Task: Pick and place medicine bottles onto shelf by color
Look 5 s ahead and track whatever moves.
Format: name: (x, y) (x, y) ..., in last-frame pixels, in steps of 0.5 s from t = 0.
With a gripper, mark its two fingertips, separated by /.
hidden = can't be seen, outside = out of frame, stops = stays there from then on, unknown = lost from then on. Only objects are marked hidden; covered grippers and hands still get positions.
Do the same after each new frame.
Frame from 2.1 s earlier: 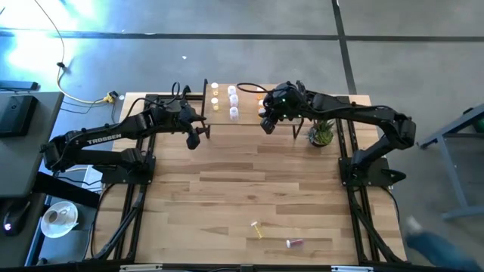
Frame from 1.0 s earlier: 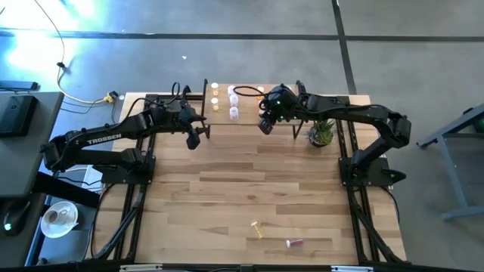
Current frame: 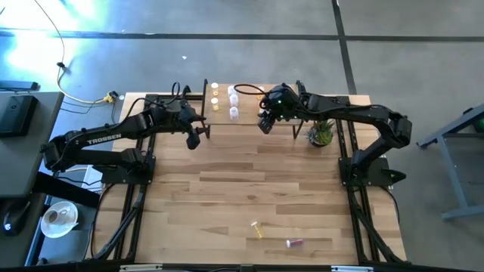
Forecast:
yellow medicine bottle: (257, 230) (257, 230) (257, 230) (257, 230) (257, 230) (257, 230) hidden hidden hidden hidden (244, 228)
robot's left gripper: (206, 120)/(209, 129) (206, 120)/(209, 129) (208, 125)/(210, 134) (212, 148)/(213, 157) (210, 169)/(209, 179) (204, 182)/(203, 192) (202, 187)/(201, 197) stops
robot's right gripper: (258, 115)/(262, 109) (259, 120)/(263, 114) (263, 151)/(267, 144) (269, 172)/(272, 164) (265, 195)/(268, 188) (257, 222)/(259, 214) (254, 233)/(256, 224) (258, 237)/(263, 229) (257, 237)/(263, 230) (256, 235)/(261, 229) (252, 233)/(255, 229)

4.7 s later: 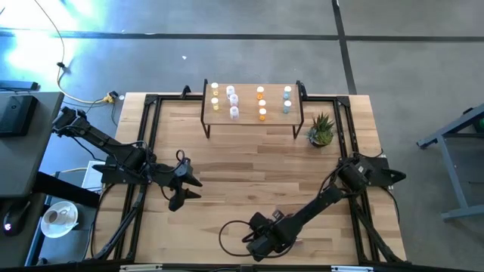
yellow medicine bottle: hidden (244, 228) (225, 212) (218, 196) (213, 184) (211, 178) (210, 178) (211, 179) (211, 172) (209, 151) (206, 121)
robot's left gripper: (202, 187)/(201, 197) (203, 187)/(201, 197) (204, 190)/(199, 202) (210, 184)/(205, 198) (211, 178)/(208, 192) (212, 172)/(210, 186) (212, 176)/(210, 184) (211, 177)/(210, 183) (211, 174)/(210, 180) (208, 141)/(209, 147) (200, 104)/(202, 110)
robot's right gripper: (258, 234)/(261, 230) (245, 232)/(247, 228) (228, 216)/(230, 211) (220, 199)/(222, 194) (216, 188)/(218, 183) (215, 183)/(217, 178) (216, 183)/(218, 178) (215, 184)/(217, 178) (215, 182)/(220, 172) (234, 143)/(239, 133) (262, 104)/(268, 95)

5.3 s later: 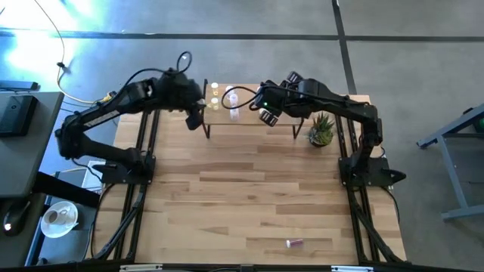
yellow medicine bottle: (204, 104) (214, 105) (216, 110) stops
robot's left gripper: (203, 100)/(205, 105) (210, 105)/(212, 110) (212, 111)/(213, 116) (211, 110)/(213, 115) (211, 110)/(213, 115) (211, 110)/(213, 115) (212, 110)/(213, 115) (212, 110)/(213, 115) (211, 109)/(214, 117) (208, 105)/(211, 113) (206, 103)/(210, 112)
robot's right gripper: (271, 101)/(278, 92) (273, 101)/(280, 92) (274, 101)/(280, 92) (274, 101)/(280, 92) (274, 101)/(280, 92) (274, 101)/(280, 92) (274, 101)/(280, 92) (274, 101)/(280, 92) (274, 101)/(280, 92) (274, 101)/(280, 92) (275, 112)/(280, 103)

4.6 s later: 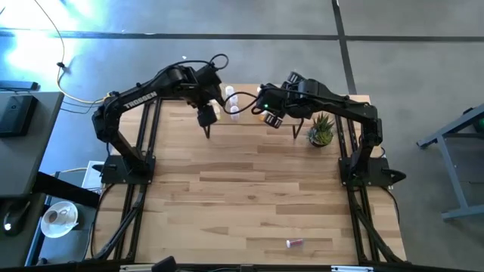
robot's left gripper: (207, 103)/(210, 112) (206, 107)/(209, 116) (211, 123)/(214, 132) (216, 151)/(218, 160) (213, 172)/(215, 181) (209, 183)/(211, 191) stops
robot's right gripper: (275, 102)/(281, 92) (277, 116)/(280, 108) (293, 143)/(296, 135) (298, 180)/(300, 171) (291, 217)/(290, 208) (294, 243)/(291, 233) (293, 249)/(290, 240) (292, 247)/(291, 239) (291, 245)/(290, 240) (274, 241)/(273, 236) (263, 218)/(264, 213)

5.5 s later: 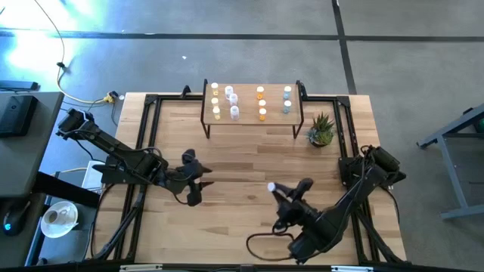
purple medicine bottle: (274, 187) (279, 162) (298, 136) (314, 128) (309, 127) (302, 122) (297, 118) (292, 114) (292, 118) (289, 118) (288, 119)
robot's left gripper: (212, 172)/(214, 182) (215, 157)/(217, 167) (214, 141)/(218, 151) (213, 130)/(217, 139) (211, 120)/(217, 128) stops
robot's right gripper: (272, 190)/(275, 185) (273, 165)/(276, 161) (302, 132)/(306, 129) (313, 128)/(317, 126) (310, 124)/(313, 123) (290, 122)/(294, 121) (278, 111)/(281, 108) (289, 113)/(291, 110) (290, 118)/(292, 115) (286, 118)/(289, 115) (286, 119)/(289, 116)

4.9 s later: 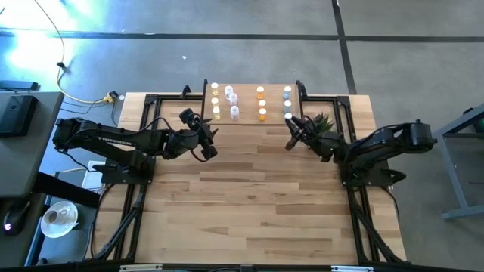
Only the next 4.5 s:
robot's left gripper: (213, 119)/(218, 128) (213, 119)/(218, 128) (213, 119)/(218, 128) (213, 119)/(218, 128) (213, 119)/(218, 128) (213, 119)/(218, 128) (213, 119)/(218, 128) (213, 120)/(218, 129) (213, 137)/(216, 147) (211, 144)/(213, 153)
robot's right gripper: (286, 119)/(288, 117) (280, 116)/(283, 113) (283, 117)/(287, 116) (285, 117)/(289, 115) (284, 118)/(290, 115) (284, 119)/(290, 117) (285, 120)/(291, 117) (287, 125)/(293, 122) (281, 135)/(287, 131) (291, 132)/(295, 126)

